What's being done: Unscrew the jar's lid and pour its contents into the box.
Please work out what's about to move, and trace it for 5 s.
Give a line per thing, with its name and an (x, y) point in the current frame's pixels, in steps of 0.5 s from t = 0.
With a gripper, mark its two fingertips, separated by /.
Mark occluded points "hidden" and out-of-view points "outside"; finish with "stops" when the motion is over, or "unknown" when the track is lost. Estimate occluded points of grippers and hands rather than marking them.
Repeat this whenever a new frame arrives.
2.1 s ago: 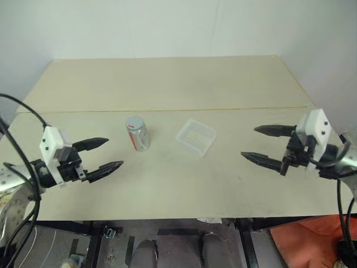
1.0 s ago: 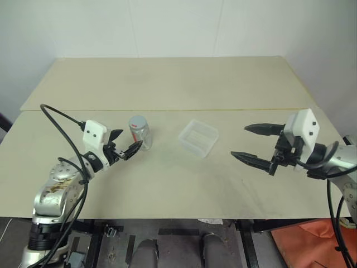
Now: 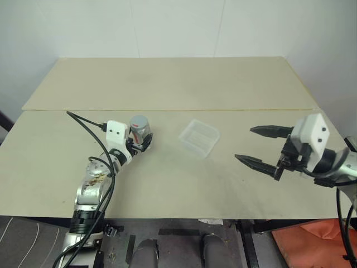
silver jar with red stripe: (142, 134) (144, 131) (160, 126) (179, 128) (180, 130) (179, 138) (182, 151) (180, 146) (178, 140) (175, 138) (167, 136)
grey lid with red mark: (138, 122) (142, 118) (157, 112) (177, 113) (178, 116) (178, 125) (183, 137) (180, 132) (177, 126) (175, 125) (166, 122)
left gripper: (134, 126)/(152, 133) (138, 124)/(153, 130) (159, 119)/(169, 130) (179, 119)/(184, 135) (180, 121)/(186, 137) (179, 129)/(186, 146) (183, 138)/(190, 160) (181, 135)/(187, 154) (178, 131)/(185, 147) (176, 130)/(183, 145) (168, 127)/(176, 143)
right gripper: (249, 130)/(234, 155) (244, 127)/(229, 153) (213, 113)/(200, 140) (185, 103)/(169, 128) (178, 104)/(166, 125) (174, 114)/(168, 136) (168, 125)/(178, 153) (173, 116)/(172, 145) (174, 106)/(162, 134) (170, 105)/(157, 130) (202, 92)/(187, 113)

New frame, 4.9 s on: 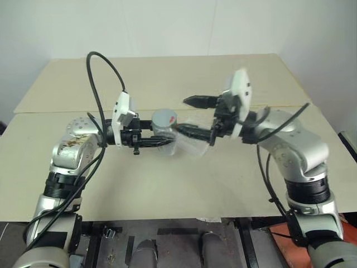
silver jar with red stripe: (165, 134) (171, 133) (175, 130) (175, 131) (174, 132) (172, 133) (170, 135) stops
grey lid with red mark: (165, 119) (169, 118) (174, 114) (174, 117) (173, 118) (171, 118) (169, 121) stops
left gripper: (166, 125)/(174, 140) (172, 124)/(180, 140) (176, 121)/(184, 136) (176, 122)/(182, 139) (175, 123)/(182, 140) (173, 125)/(180, 140) (171, 126)/(179, 143) stops
right gripper: (183, 101)/(171, 126) (192, 92)/(178, 115) (180, 93)/(167, 118) (163, 100)/(151, 127) (167, 100)/(154, 124) (174, 103)/(162, 129) (188, 103)/(176, 127) (194, 109)/(184, 136) (170, 103)/(158, 132) (168, 105)/(156, 131) (172, 107)/(161, 133)

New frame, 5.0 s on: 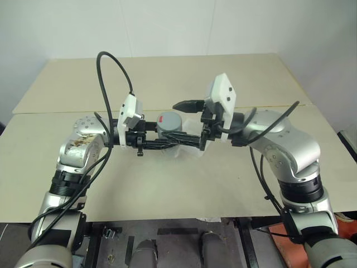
silver jar with red stripe: (170, 136) (170, 136) (170, 137) (164, 135) (151, 115) (162, 95) (189, 98) (191, 98) (169, 90) (158, 102) (152, 117)
grey lid with red mark: (170, 121) (170, 122) (170, 123) (195, 83) (239, 145) (240, 147) (244, 148) (247, 149) (247, 149) (245, 148) (243, 148)
left gripper: (171, 127)/(179, 144) (171, 128)/(179, 145) (171, 129)/(179, 145) (165, 126)/(173, 142) (151, 110)/(162, 119) (160, 90)/(172, 99) (189, 98)/(199, 99) (192, 99)/(200, 96) (165, 89)/(174, 80) (154, 101)/(162, 96) (147, 114)/(159, 115)
right gripper: (172, 107)/(161, 133) (169, 109)/(159, 132) (166, 110)/(157, 131) (196, 71)/(182, 86) (238, 136)/(229, 138) (251, 123)/(230, 130) (240, 119)/(222, 129) (236, 116)/(219, 127) (237, 116)/(220, 128) (237, 119)/(221, 133) (237, 124)/(222, 141)

